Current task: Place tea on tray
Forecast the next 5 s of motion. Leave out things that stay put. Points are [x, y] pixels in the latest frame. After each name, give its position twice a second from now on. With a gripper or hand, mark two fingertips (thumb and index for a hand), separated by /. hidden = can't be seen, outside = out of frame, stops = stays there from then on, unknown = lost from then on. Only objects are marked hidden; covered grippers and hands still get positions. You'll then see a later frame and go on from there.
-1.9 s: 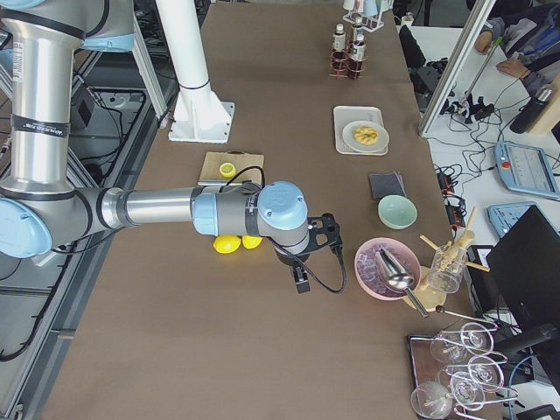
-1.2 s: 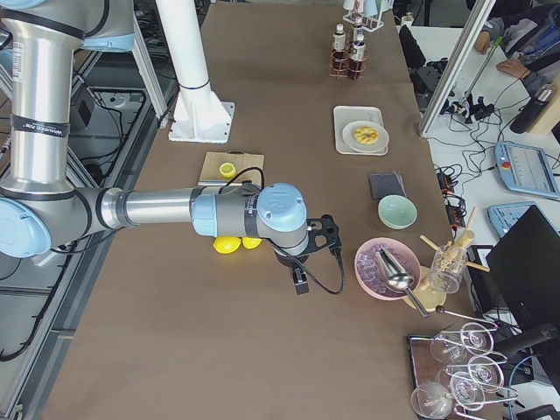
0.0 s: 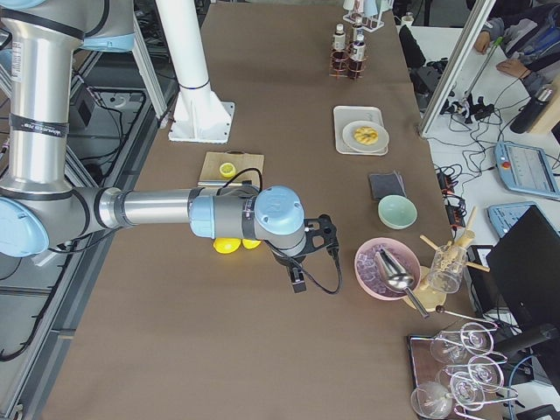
robot's left gripper: outside outside outside outside outside outside outside outside outside/[321, 5] [333, 17]/[332, 24] [338, 23]/[337, 31]
robot's right gripper: [291, 251]/[299, 283] [291, 251]/[299, 284] [291, 252]/[299, 284] [290, 258]/[298, 290] [290, 264]/[297, 296] [290, 264]/[297, 296] [291, 263]/[298, 295] [291, 262]/[299, 294] [292, 260]/[300, 291] [291, 255]/[299, 287] [289, 256]/[297, 288]

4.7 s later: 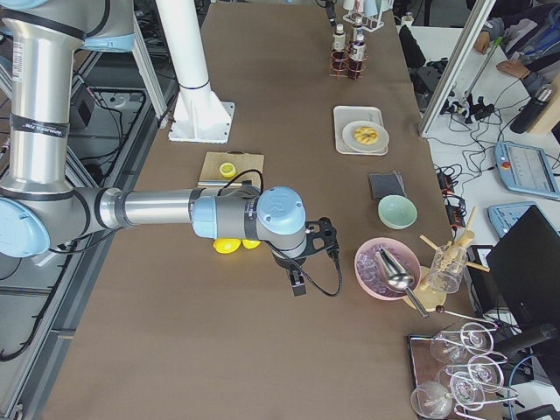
dark tea bottle with white label: [339, 48] [339, 48] [339, 48] [339, 45] [340, 42] [336, 44] [332, 46] [326, 57] [315, 86] [307, 108] [305, 109]
robot's left gripper: [335, 20]/[335, 28] [339, 24]/[337, 32] [339, 25]/[337, 33] [339, 27]/[338, 31] [343, 19]/[342, 22] outside/[344, 1] outside [326, 37]/[326, 41] [311, 75]/[310, 80] [309, 88]/[308, 92] [308, 88]/[307, 92]

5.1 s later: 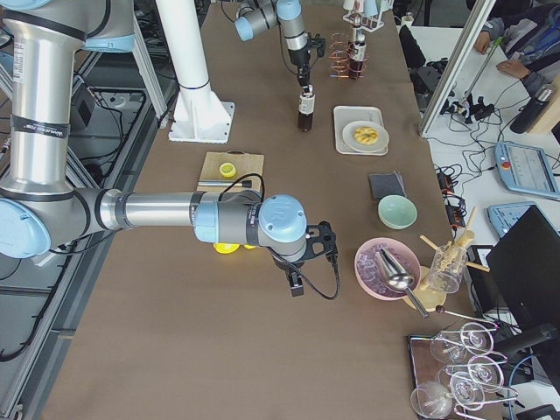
dark tea bottle with white label: [305, 109] [305, 109] [305, 109] [305, 109] [305, 109] [305, 109] [305, 109] [305, 109] [307, 108] [311, 105] [324, 100]
robot's left gripper: [308, 88]/[307, 92] [307, 88]/[306, 93] [306, 75]/[303, 86] [317, 42]/[314, 52] [327, 6]/[322, 15] outside outside outside stops
robot's right gripper: [289, 254]/[296, 286] [289, 254]/[297, 286] [293, 250]/[300, 282] [315, 217]/[321, 247] [329, 180]/[333, 207] [327, 124]/[327, 145] [312, 88]/[311, 106] [306, 80]/[306, 95] [305, 84]/[305, 95] [307, 87]/[306, 92] [328, 74]/[328, 79]

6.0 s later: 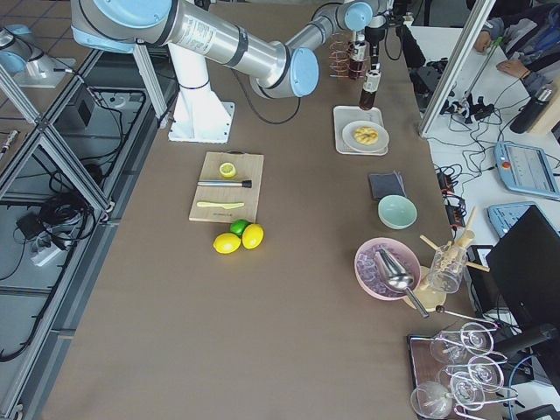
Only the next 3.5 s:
dark tea bottle with white label: [370, 88] [367, 92] [364, 96] [361, 100] stops
hand on the left: [487, 46]/[480, 52] [487, 46]/[480, 52] [487, 46]/[480, 52] [487, 46]/[480, 52] [487, 45]/[480, 52] [494, 37]/[482, 48] [498, 37]/[484, 48] [500, 41]/[486, 51]
robot's right gripper: [372, 64]/[373, 69] [370, 73]/[370, 78] [367, 73]/[368, 80] [367, 60]/[369, 74] [359, 73]/[362, 90] [345, 126]/[350, 147] [335, 192]/[343, 218] [329, 230]/[339, 260]

